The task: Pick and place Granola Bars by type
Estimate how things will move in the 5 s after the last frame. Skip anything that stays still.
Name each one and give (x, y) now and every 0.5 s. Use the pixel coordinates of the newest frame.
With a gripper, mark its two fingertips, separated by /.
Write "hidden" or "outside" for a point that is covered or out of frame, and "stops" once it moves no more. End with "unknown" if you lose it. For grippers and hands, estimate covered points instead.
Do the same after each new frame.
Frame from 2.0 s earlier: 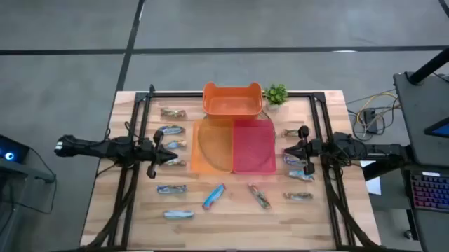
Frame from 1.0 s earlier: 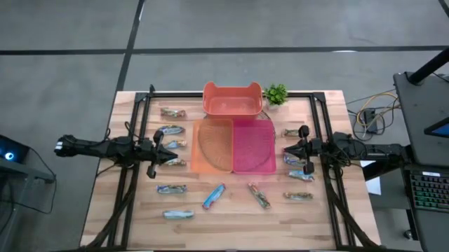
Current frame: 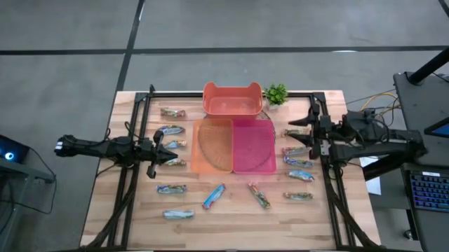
robot's right gripper: (287, 133)/(288, 124) (278, 132)/(278, 123) (275, 136)/(276, 127) (264, 141)/(266, 133) (258, 155)/(261, 149) (249, 166)/(254, 161) (252, 183)/(261, 176) (257, 197)/(265, 190) (257, 204)/(266, 196) (258, 203)/(267, 196) (257, 206)/(265, 199)

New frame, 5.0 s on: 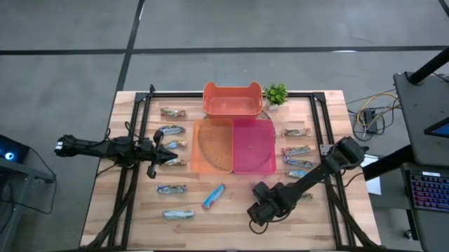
green-brown granola bar: (259, 195) (259, 195) (259, 196) (261, 195) (266, 192) (265, 181) (257, 154) (251, 133) hidden hidden hidden
robot's right gripper: (257, 206)/(265, 199) (259, 205)/(264, 200) (261, 203)/(263, 202) (266, 200)/(267, 200) (272, 200)/(272, 199) (274, 198)/(274, 197) (264, 171)/(264, 171) (252, 138)/(252, 138) (250, 120)/(250, 120) (247, 110)/(247, 110) (247, 104)/(247, 104)

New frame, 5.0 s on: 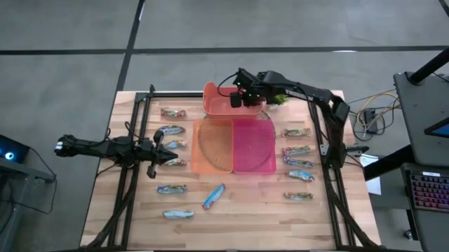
robot's right gripper: (247, 104)/(247, 104) (249, 104)/(249, 104) (250, 108)/(250, 108) (250, 110)/(251, 110) (249, 110)/(252, 109) (246, 106)/(250, 105) (239, 100)/(244, 97) (234, 113)/(239, 104) (234, 138)/(233, 123) (245, 142)/(242, 126) (266, 129)/(263, 113)

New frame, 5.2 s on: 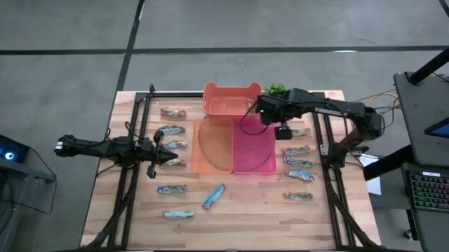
green-brown granola bar: (295, 133) (295, 133) (295, 133) (295, 133) (295, 133) (295, 133) (295, 133) (296, 133) (297, 132) (299, 128) (302, 124)
robot's right gripper: (278, 126)/(276, 111) (299, 128)/(299, 113) (304, 134)/(304, 120) (300, 136)/(301, 123) (299, 138)/(299, 125) (298, 140)/(297, 127) (296, 139)/(296, 127) (296, 138)/(296, 131) (295, 136)/(295, 135) (298, 130)/(298, 130) (305, 124)/(305, 124)

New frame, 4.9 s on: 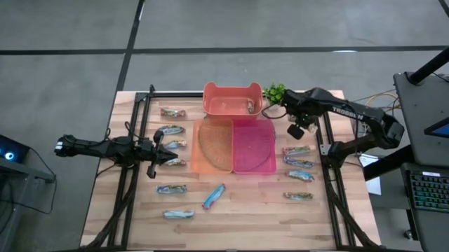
green-brown granola bar: (302, 123) (302, 130) (283, 135) (256, 129) (238, 111) (235, 97) (237, 97) (241, 100) (243, 102) stops
robot's right gripper: (303, 124)/(303, 124) (303, 132)/(303, 132) (286, 136)/(286, 136) (254, 131)/(254, 131) (237, 110)/(237, 110) (235, 97)/(235, 97) (238, 97)/(238, 97) (243, 102)/(243, 102) (245, 104)/(245, 104) (245, 105)/(246, 104) (244, 104)/(248, 103)

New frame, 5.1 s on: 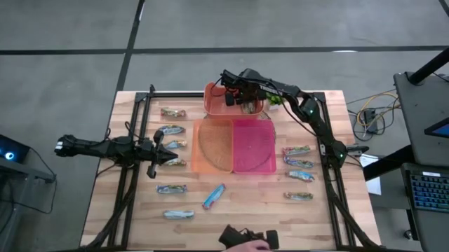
robot's right gripper: (243, 102)/(248, 101) (234, 94)/(240, 91) (224, 113)/(227, 108) (225, 145)/(226, 137) (254, 173)/(253, 161) (287, 190)/(287, 178) (301, 196)/(301, 185) (303, 199)/(303, 187) (302, 201)/(302, 190) (302, 197)/(303, 194) (302, 199)/(302, 199)

